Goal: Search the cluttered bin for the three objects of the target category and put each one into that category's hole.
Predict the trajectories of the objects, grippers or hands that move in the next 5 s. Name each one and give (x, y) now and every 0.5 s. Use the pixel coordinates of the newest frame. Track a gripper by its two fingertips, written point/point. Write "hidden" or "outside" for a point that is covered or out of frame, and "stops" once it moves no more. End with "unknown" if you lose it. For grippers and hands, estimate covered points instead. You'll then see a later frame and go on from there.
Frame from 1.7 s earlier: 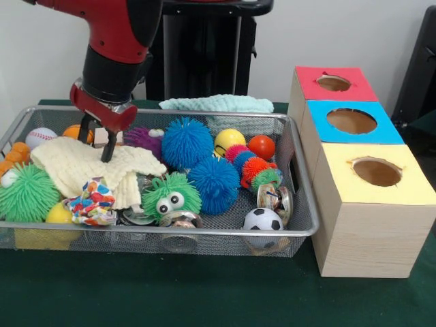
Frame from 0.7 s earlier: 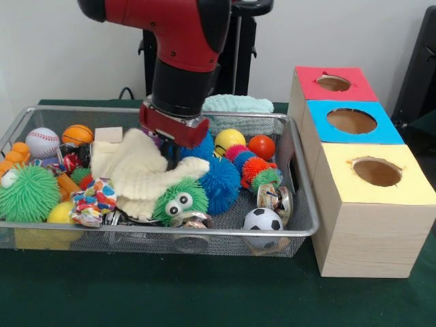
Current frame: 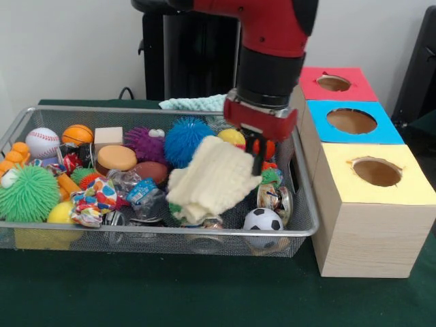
cream cloth: (214, 179) (257, 174) (272, 173) (269, 174) (266, 177) stops
multicolored dotted cloth: (93, 203) (93, 203) (93, 203) (93, 203) (93, 203) (93, 203) (93, 203) (93, 203) (93, 203) (93, 203) (84, 205)
gripper: (253, 169)/(253, 169) (311, 140)/(305, 137) (290, 139)/(270, 128) (281, 141)/(261, 129) (246, 145)/(226, 131) (198, 107)/(180, 92) (136, 102)/(120, 87) (96, 145)/(81, 129) (116, 168)/(100, 153) (127, 189)/(109, 174) (128, 215)/(106, 200)

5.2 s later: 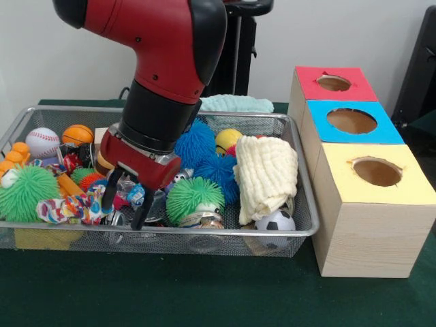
multicolored dotted cloth: (77, 206) (78, 206) (78, 206) (78, 206) (78, 206) (80, 206) (90, 206) (107, 200) (109, 191) (116, 186) (122, 187)
crushed black can: (106, 225) (106, 225) (106, 225) (106, 225) (106, 225) (107, 225) (111, 221) (116, 219) stops
gripper: (128, 222)/(105, 208) (125, 227)/(99, 212) (116, 212)/(89, 195) (69, 211)/(43, 192) (35, 226)/(15, 208) (52, 233)/(35, 214) (69, 236)/(52, 217) (90, 232)/(78, 220) (92, 206)/(92, 206) (104, 186)/(104, 186) (119, 191)/(119, 191)

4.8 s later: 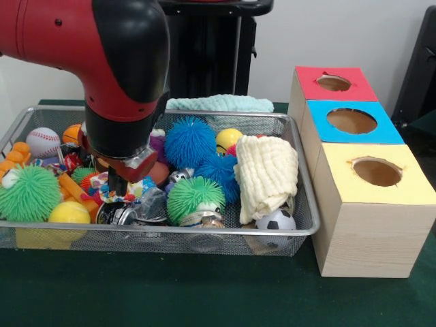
multicolored dotted cloth: (120, 187) (126, 188) (136, 185) (152, 185) (155, 194) (151, 196) (144, 190) (136, 189) (128, 197) stops
crushed plastic bottle with blue label: (141, 192) (141, 194) (140, 194) (139, 193) (135, 196) stops
crushed black can: (116, 218) (116, 218) (116, 218) (116, 218) (110, 220) (105, 221) stops
gripper: (114, 190)/(114, 190) (136, 194)/(134, 193) (155, 196)/(135, 184) (177, 190)/(157, 178) (183, 207)/(162, 196) (171, 214)/(149, 202) (168, 213)/(146, 200) (169, 190)/(148, 175) (199, 112)/(180, 95) (191, 81)/(171, 63) (82, 132)/(63, 115)

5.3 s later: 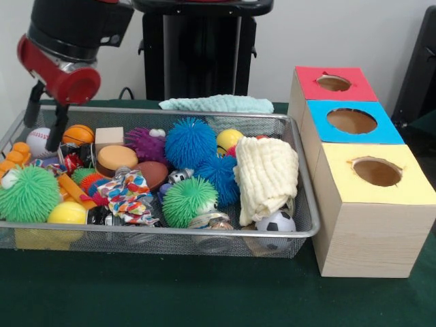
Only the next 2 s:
gripper: (47, 142)/(29, 125) (21, 158)/(5, 141) (22, 178)/(5, 161) (61, 199)/(43, 184) (79, 212)/(60, 197)

